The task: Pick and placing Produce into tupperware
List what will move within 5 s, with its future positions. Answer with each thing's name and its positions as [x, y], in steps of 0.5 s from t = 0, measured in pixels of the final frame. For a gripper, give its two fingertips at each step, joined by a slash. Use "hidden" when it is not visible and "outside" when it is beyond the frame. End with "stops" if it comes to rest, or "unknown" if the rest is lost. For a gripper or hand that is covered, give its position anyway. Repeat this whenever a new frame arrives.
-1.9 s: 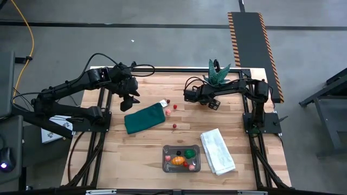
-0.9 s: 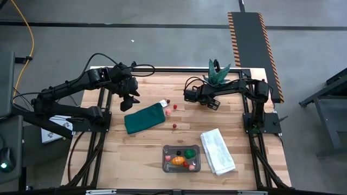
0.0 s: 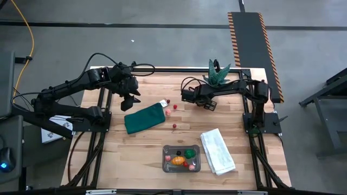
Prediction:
red tomato: hidden hidden [183, 105] [183, 105] [182, 105] [182, 105] hidden [182, 103] [182, 115] [181, 133] [179, 142]
robot's right gripper: [196, 101]/[204, 104] [188, 105]/[195, 108] [179, 104]/[186, 107] [178, 104]/[185, 107] [177, 104]/[184, 107] [179, 104]/[186, 106] [181, 99]/[188, 102] [181, 100]/[188, 103] [176, 116]/[182, 116] [178, 136]/[184, 134] [177, 148]/[182, 145]

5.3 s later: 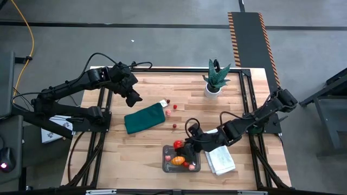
red tomato: [178, 145] [177, 146] [179, 146] [183, 143] [184, 136] hidden hidden hidden hidden hidden hidden
robot's right gripper: [176, 150]/[180, 146] [175, 152]/[179, 146] [176, 153]/[178, 146] [183, 151]/[185, 143] [185, 144]/[186, 134] [186, 150]/[187, 140] [178, 159]/[178, 149] [173, 159]/[175, 150] [173, 160]/[176, 151] stops

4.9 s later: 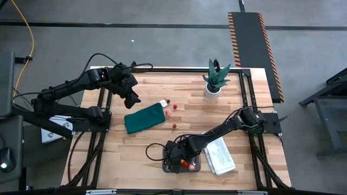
robot's right gripper: [173, 161]/[176, 152] [173, 162]/[176, 153] [173, 162]/[176, 152] [173, 162]/[177, 151] [172, 154]/[175, 142] [175, 128]/[180, 118] [168, 110]/[177, 104] [170, 108]/[179, 104] [171, 103]/[180, 101] [170, 106]/[178, 104] [171, 107]/[179, 105]

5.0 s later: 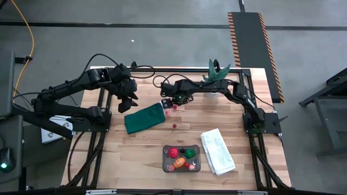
robot's right gripper: [171, 107]/[179, 105] [171, 106]/[177, 104] [171, 106]/[177, 105] [171, 109]/[178, 107] [171, 109]/[176, 108] [172, 109]/[175, 108] [172, 109]/[175, 108] [172, 108]/[174, 107] [170, 117]/[172, 116] [166, 128]/[168, 126] [166, 144]/[168, 142]

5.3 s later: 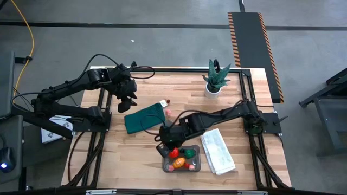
robot's right gripper: [165, 148]/[168, 146] [172, 157]/[173, 155] [186, 155]/[188, 152] [182, 159]/[183, 156] [173, 163]/[174, 160] [169, 163]/[170, 160] [169, 164]/[170, 161] [168, 163]/[170, 157] [169, 158]/[171, 152] [174, 145]/[178, 139] [182, 126]/[185, 121]

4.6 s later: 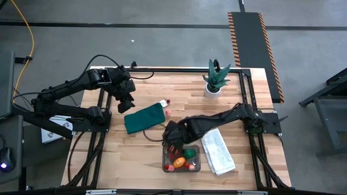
robot's left gripper: [133, 101]/[134, 106] [145, 97]/[144, 103] [153, 105]/[151, 111] [161, 106]/[160, 112] [167, 109]/[166, 115] [168, 109]/[167, 115] [167, 108]/[165, 114] [166, 109]/[165, 115] [169, 107]/[167, 115] stops
robot's right gripper: [175, 141]/[179, 136] [182, 122]/[186, 117] [191, 102]/[196, 97] [218, 82]/[222, 77] [231, 85]/[233, 79] [221, 97]/[222, 91] [215, 113]/[217, 110] [212, 110]/[213, 107] stops

